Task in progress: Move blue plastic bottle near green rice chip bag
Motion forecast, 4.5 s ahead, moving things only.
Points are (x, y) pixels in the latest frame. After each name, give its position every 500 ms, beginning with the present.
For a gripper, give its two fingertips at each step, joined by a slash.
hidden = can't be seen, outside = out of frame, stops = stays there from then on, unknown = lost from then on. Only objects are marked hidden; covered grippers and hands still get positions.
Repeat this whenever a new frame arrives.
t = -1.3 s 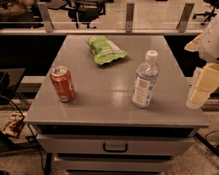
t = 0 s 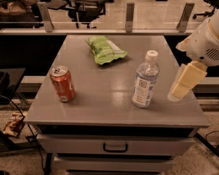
clear plastic water bottle: (145, 81) (145, 81) (145, 81) (144, 79) (141, 72) (137, 64) (134, 57) (130, 51) (128, 47) (127, 46)
robot gripper: (173, 99)/(172, 87) (161, 97)/(161, 85) (150, 95)/(151, 83) (141, 91)/(143, 79) (136, 81)/(139, 71) (132, 71)/(135, 64) (128, 62)/(131, 57) (124, 54)/(127, 50) (123, 50)/(125, 46) (122, 49)/(124, 45)

